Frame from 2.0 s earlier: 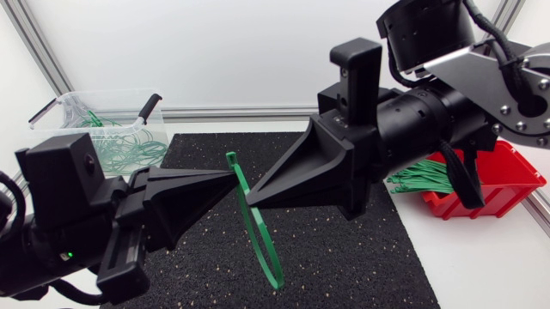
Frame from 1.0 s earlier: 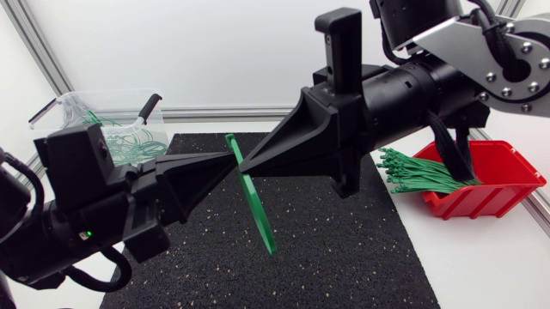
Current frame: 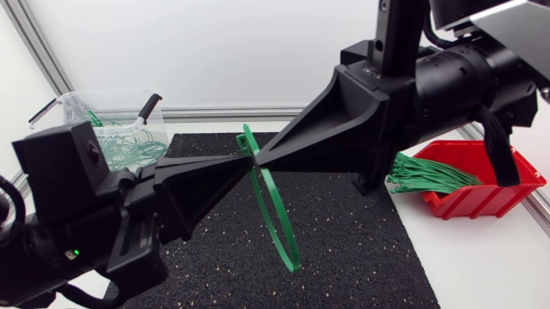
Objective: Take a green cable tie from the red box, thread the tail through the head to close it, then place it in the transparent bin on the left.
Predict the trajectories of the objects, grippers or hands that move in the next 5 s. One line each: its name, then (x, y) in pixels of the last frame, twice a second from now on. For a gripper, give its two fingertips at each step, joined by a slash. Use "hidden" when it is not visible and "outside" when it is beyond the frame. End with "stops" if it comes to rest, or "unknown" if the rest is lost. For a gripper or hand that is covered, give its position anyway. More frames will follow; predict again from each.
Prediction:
green cable tie: (270, 201) (284, 201) (284, 201) (283, 200) (282, 200) (282, 204) (282, 208) (283, 212) (286, 214) (287, 217) (283, 211)
robot's left gripper: (253, 162)/(253, 162) (263, 147)/(263, 147) (266, 148)/(266, 148) (264, 147)/(264, 147) (263, 148)/(263, 148) (265, 159)/(265, 159) (268, 162)/(268, 162) (270, 169)/(270, 169) (275, 174)/(275, 175) (278, 183)/(278, 184) (271, 178)/(271, 178)
robot's right gripper: (250, 164)/(250, 164) (269, 175)/(269, 175) (263, 183)/(263, 183) (265, 177)/(265, 177) (265, 177)/(265, 177) (263, 176)/(263, 176) (260, 175)/(260, 175) (259, 176)/(259, 176) (263, 170)/(263, 170) (262, 169)/(262, 169) (263, 143)/(271, 166)

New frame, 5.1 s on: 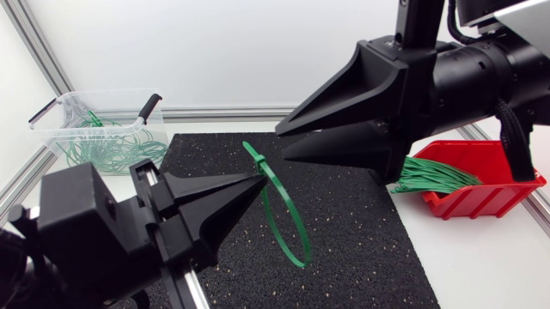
green cable tie: (282, 209) (270, 209) (258, 209) (256, 209) (254, 210) (256, 214) (241, 194) (179, 138) (118, 82) (107, 98) (112, 135)
robot's left gripper: (267, 180)/(267, 180) (257, 197)/(257, 197) (251, 192)/(251, 192) (252, 185)/(252, 186) (247, 185)/(248, 186) (246, 189)/(246, 189) (261, 207)/(261, 207) (198, 165)/(198, 166) (109, 81)/(109, 81) (90, 77)/(91, 77) (66, 92)/(105, 89)
robot's right gripper: (270, 130)/(277, 156) (273, 111)/(276, 136) (241, 138)/(246, 157) (231, 154)/(237, 171) (231, 164)/(234, 171) (228, 165)/(229, 167) (226, 172)/(226, 172) (245, 162)/(264, 179) (276, 170)/(307, 178) (293, 179)/(327, 181) (324, 176)/(359, 175)

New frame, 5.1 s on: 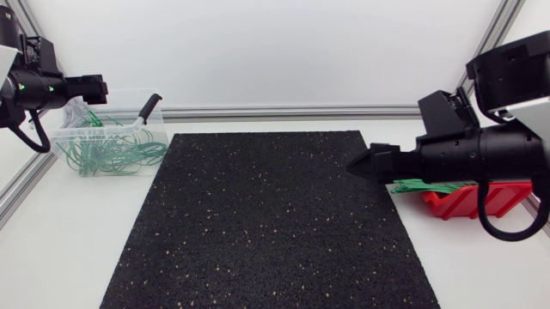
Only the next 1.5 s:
robot's left gripper: (65, 95)/(107, 92) (68, 137)/(114, 135) (70, 159)/(118, 159) (64, 175)/(114, 177)
robot's right gripper: (339, 170)/(374, 169) (401, 189)/(444, 184) (416, 188)/(463, 184) (426, 187)/(475, 185)

